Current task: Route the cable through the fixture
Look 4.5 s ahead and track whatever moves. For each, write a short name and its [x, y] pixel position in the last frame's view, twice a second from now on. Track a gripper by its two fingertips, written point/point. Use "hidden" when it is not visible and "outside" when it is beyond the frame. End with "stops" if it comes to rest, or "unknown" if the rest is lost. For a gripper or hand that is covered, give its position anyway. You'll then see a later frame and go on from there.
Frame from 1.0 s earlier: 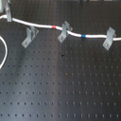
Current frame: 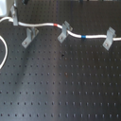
white cable with colored bands: [40, 25] [40, 26] [40, 30] [40, 35] [39, 32] [39, 30] [40, 33] [40, 35] [39, 36] [39, 35]
robot gripper: [16, 25]/[17, 24] [19, 21]/[20, 20] [22, 25]/[24, 24] [25, 30]/[27, 29] [25, 22]/[27, 20] [26, 15]/[28, 14] [32, 16]/[34, 15] [30, 18]/[33, 18] [28, 19]/[31, 19] [26, 19]/[28, 19]

